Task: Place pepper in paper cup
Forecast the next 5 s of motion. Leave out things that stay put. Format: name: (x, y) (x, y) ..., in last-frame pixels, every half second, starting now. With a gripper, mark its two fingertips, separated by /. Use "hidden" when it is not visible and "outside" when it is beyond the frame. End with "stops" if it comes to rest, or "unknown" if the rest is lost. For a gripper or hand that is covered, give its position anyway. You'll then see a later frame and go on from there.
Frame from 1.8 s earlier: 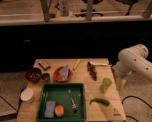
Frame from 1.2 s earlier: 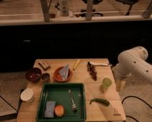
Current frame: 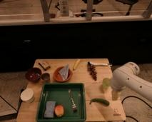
robot's right gripper: (113, 98)/(108, 80) (111, 101)/(106, 83) (109, 104)/(105, 86) (108, 105)/(103, 88) (107, 106)/(102, 89) stops

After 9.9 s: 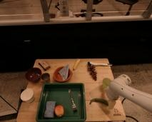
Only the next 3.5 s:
green chili pepper: (100, 102) (100, 102) (100, 102) (100, 101) (101, 101) (101, 100) (102, 100) (102, 99)
robot's right gripper: (109, 106)/(103, 90) (109, 107)/(103, 90) (107, 107)/(101, 90) (104, 105)/(99, 94) (101, 100)/(101, 98) (102, 99)/(101, 98) (102, 98)/(102, 97) (103, 96)/(103, 95)

